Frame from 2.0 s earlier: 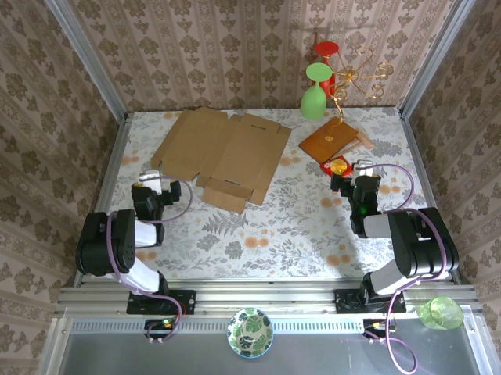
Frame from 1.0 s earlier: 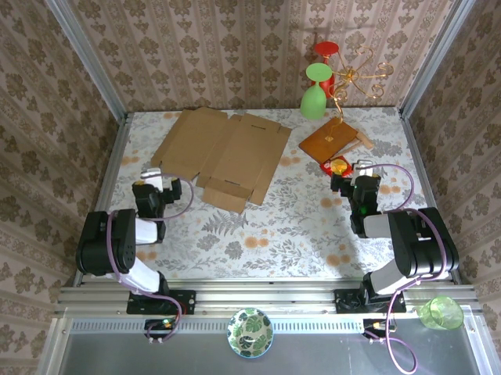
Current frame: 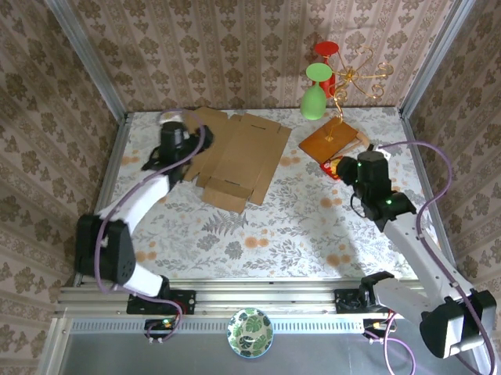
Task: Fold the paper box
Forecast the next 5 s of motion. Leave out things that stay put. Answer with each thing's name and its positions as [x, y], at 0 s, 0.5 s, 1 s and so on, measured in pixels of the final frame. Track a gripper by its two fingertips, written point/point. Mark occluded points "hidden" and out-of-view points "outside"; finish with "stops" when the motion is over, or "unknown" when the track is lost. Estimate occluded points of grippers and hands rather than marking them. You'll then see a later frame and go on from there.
brown cardboard box: [223, 156] [223, 165] [218, 182] [226, 185] [234, 189] [240, 191] [239, 191] [239, 191] [242, 192] stops
robot's left gripper: [189, 140]/[206, 131] [249, 183]/[256, 180] [222, 218]/[231, 216] [207, 186]/[214, 182] [230, 200]/[237, 199] [229, 200]/[239, 199] [188, 217]/[201, 212] [199, 229]/[211, 224] [212, 217]/[213, 217] [205, 219]/[214, 215] [210, 230]/[220, 227]
robot's right gripper: [345, 161]/[357, 168] [320, 177]/[331, 185] [314, 179]/[325, 187] [299, 174]/[310, 183] [302, 171]/[312, 182] [307, 176]/[317, 188] [297, 183]/[307, 194] [294, 188]/[305, 198] [298, 189]/[308, 199] [306, 190]/[316, 201] [281, 205]/[291, 214]

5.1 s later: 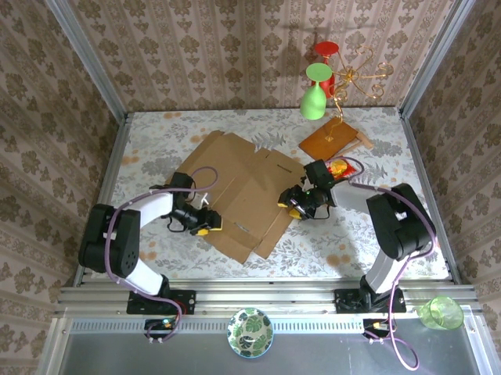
brown cardboard box: [245, 193] [245, 194] [248, 193] [255, 176] [250, 171] [242, 166] [241, 165] [240, 164] [240, 164] [247, 162] [267, 168]
robot's left gripper: [211, 231]/[221, 228] [222, 228]/[228, 226] [229, 225]/[229, 225] [233, 198]/[233, 198] [234, 187]/[234, 187] [226, 181]/[227, 181] [226, 179]/[226, 178] [225, 178]/[225, 178] [225, 179]/[225, 178] [203, 172]/[209, 165] [185, 167]/[190, 160]
robot's right gripper: [279, 204]/[290, 213] [282, 203]/[291, 210] [286, 199]/[294, 207] [308, 177]/[318, 193] [290, 177]/[296, 195] [293, 173]/[294, 178] [288, 165]/[290, 179] [283, 160]/[285, 170] [281, 165]/[281, 169] [287, 156]/[287, 156] [282, 125]/[282, 126]

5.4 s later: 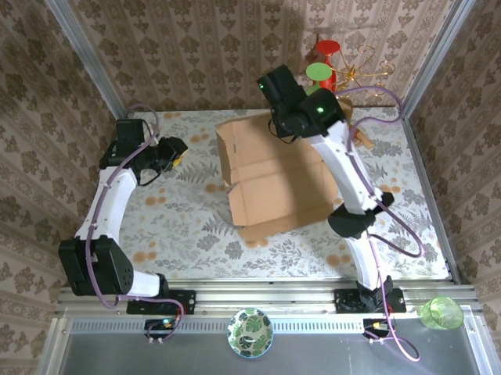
brown cardboard box: [282, 172] [286, 191] [287, 195] stops
robot's left gripper: [182, 156]/[187, 149] [206, 160]/[213, 155] [235, 164]/[240, 160] [232, 140]/[238, 133] [244, 151]/[252, 144] [250, 150]/[254, 146] [211, 156]/[216, 151] [249, 203]/[253, 201] [246, 192]/[253, 189] [228, 190]/[237, 186] [241, 189]/[248, 186]
robot's right gripper: [283, 110]/[283, 110] [292, 144]/[292, 145] stops

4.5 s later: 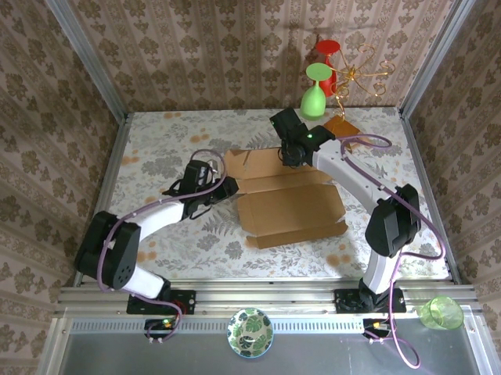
brown cardboard box: [287, 195] [288, 195] [293, 198] [298, 198] [299, 198] [297, 198] [290, 197] [294, 200] [293, 201] [295, 200] [290, 194]
robot's left gripper: [227, 190]/[237, 186] [241, 189]/[248, 186] [250, 188]/[257, 185] [213, 181]/[222, 177] [202, 186]/[207, 181] [225, 179]/[245, 180] [214, 177]/[241, 184] [219, 169]/[245, 177] [209, 165]/[234, 171] [187, 166]/[211, 169] [194, 175]/[210, 174]
robot's right gripper: [291, 147]/[291, 147] [291, 147]/[291, 147] [290, 147]/[290, 147] [291, 152]/[291, 152] [290, 153]/[290, 154] [294, 151]/[294, 151] [290, 149]/[290, 149] [289, 150]/[289, 151] [288, 150]/[288, 150] [285, 148]/[285, 148] [279, 151]/[279, 152]

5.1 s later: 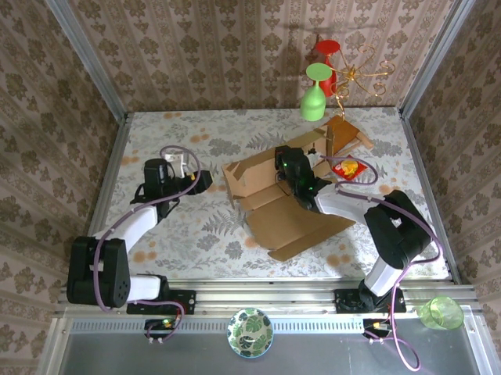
brown cardboard box: [289, 192] [282, 182] [287, 185] stops
robot's left gripper: [196, 176]/[211, 174] [202, 171]/[214, 174] [221, 181]/[230, 188] [231, 185]/[239, 193] [236, 185]/[246, 195] [215, 169]/[224, 176] [222, 170]/[229, 175] [234, 177]/[241, 184] [240, 180]/[248, 187] [241, 180]/[253, 187] [240, 177]/[252, 182]

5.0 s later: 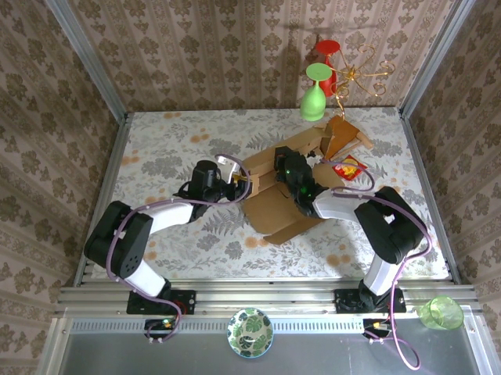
robot's left gripper: [239, 177]/[252, 182] [239, 176]/[251, 181] [238, 175]/[251, 178] [237, 173]/[249, 175] [231, 177]/[247, 180] [217, 175]/[229, 177] [211, 163]/[223, 164] [221, 168]/[231, 168] [232, 174]/[240, 173] [237, 180]/[247, 181] [243, 189]/[252, 192]

